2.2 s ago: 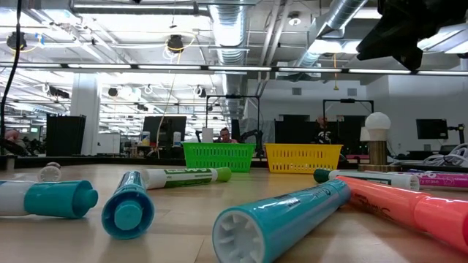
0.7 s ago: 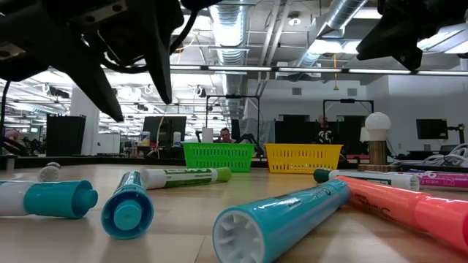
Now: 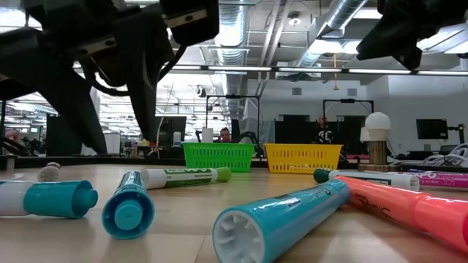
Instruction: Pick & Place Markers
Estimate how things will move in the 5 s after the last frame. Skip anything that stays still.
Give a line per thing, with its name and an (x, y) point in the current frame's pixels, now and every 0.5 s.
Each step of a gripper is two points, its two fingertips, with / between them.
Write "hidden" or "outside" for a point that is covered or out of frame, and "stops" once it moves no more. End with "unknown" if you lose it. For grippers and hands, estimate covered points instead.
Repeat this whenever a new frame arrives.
teal highlighter: (129, 202) (129, 202) (132, 202) (112, 203) (92, 204) (126, 153) hidden hidden hidden (211, 70) (211, 86)
white marker with teal cap: (40, 199) (40, 199) (40, 199) (34, 199) (28, 199) stops
robot's left gripper: (107, 153)/(150, 137) (122, 155)/(162, 141) (110, 208)/(154, 194) (108, 211)/(153, 198) (113, 218)/(133, 213) (141, 166)/(159, 160) (187, 16)/(199, 5) outside outside (217, 72)/(221, 66) (211, 89)/(214, 87)

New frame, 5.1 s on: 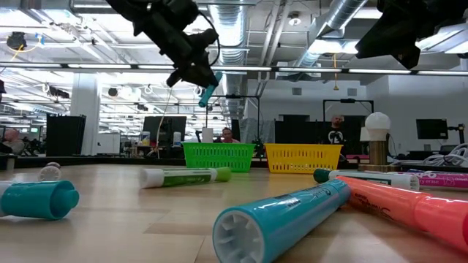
teal highlighter: (211, 89) (226, 97) (225, 130) (227, 135) (228, 138) hidden hidden hidden hidden hidden hidden
robot's left gripper: (213, 88)/(216, 85) (229, 93)/(232, 92) (229, 127)/(231, 128) (227, 138)/(228, 138) (227, 138)/(229, 139) (224, 131)/(228, 132) (241, 64)/(246, 58) (255, 3)/outside (235, 4)/outside (201, 40)/(207, 12) (170, 34)/(170, 6)
robot's right gripper: (356, 52)/(356, 57) (356, 51)/(356, 57) (356, 51)/(356, 57) (356, 51)/(356, 57) (356, 51)/(356, 57) (356, 51)/(356, 57) (356, 51)/(356, 57) (356, 51)/(356, 57) (356, 51)/(356, 57) (360, 11)/(357, 20) outside

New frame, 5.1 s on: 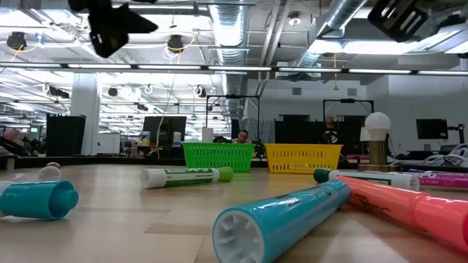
orange highlighter: (414, 208) (414, 208) (414, 208) (414, 208) (414, 208) (414, 208) (414, 208) (414, 208) (414, 208) (414, 208) (422, 204)
robot's left gripper: (160, 28)/(157, 1) (118, 24)/outside (104, 10)/outside (104, 8)/outside (104, 8)/outside (104, 8)/outside (104, 7)/outside (103, 15)/outside (102, 20)/outside (103, 17)/outside (104, 16)/outside
robot's right gripper: outside outside outside outside outside outside/(447, 34) (370, 40)/(432, 93) (361, 86)/(418, 130) (381, 153)/(442, 185) (368, 195)/(434, 220) (392, 212)/(458, 229)

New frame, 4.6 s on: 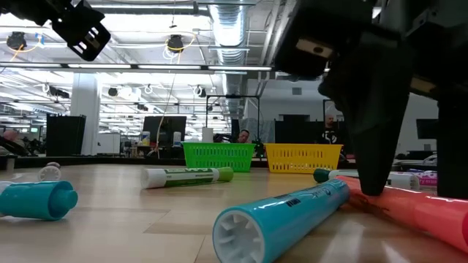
orange highlighter: (414, 208) (424, 202) (428, 201) (424, 176) (419, 135) hidden hidden hidden (229, 121) (228, 131) (226, 138)
robot's left gripper: (103, 17)/outside (104, 16)/outside (104, 16)/outside (105, 15)/outside (105, 13)/outside (106, 11)/outside (114, 16)/outside (131, 25)/(119, 3) (142, 28)/(133, 8) (147, 32)/(141, 14) (151, 35)/(146, 18)
robot's right gripper: (374, 201)/(443, 224) (400, 215)/(459, 229) (385, 212)/(420, 222) (398, 216)/(414, 220) (400, 163)/(414, 169) outside outside (236, 44)/(238, 46) (222, 96)/(223, 97) (227, 131)/(228, 131) (228, 139)/(228, 139)

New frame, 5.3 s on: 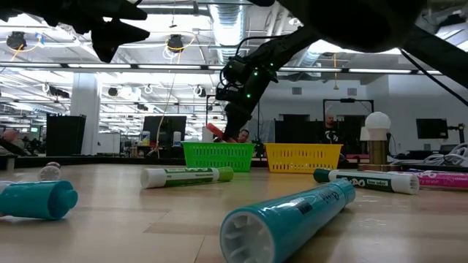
robot's left gripper: (151, 34)/(147, 17) (151, 34)/(147, 17) (151, 34)/(147, 16) (151, 34)/(147, 16) (151, 32)/(145, 15) (142, 22)/(131, 0) (141, 20)/outside outside outside outside outside
robot's right gripper: (223, 136)/(223, 136) (222, 142)/(223, 142) (223, 144)/(224, 143) (209, 121)/(211, 121) (234, 108)/(233, 111) (257, 80)/(256, 86) (284, 61)/(282, 68) (304, 20)/(305, 31) (333, 21)/(334, 31) outside/(350, 9) outside

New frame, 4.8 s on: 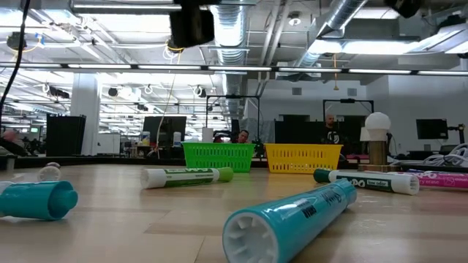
teal highlighter: (293, 219) (293, 219) (293, 219) (293, 219) (293, 219) (293, 219) (293, 219) (289, 219) (284, 219) (280, 218) (237, 215)
robot's left gripper: outside outside outside (335, 58)/outside (325, 122)/(390, 68) (327, 123)/(397, 64) (306, 140)/(372, 89) (307, 180)/(368, 143) outside/(324, 250) (241, 262)/(297, 250) (210, 261)/(260, 255)

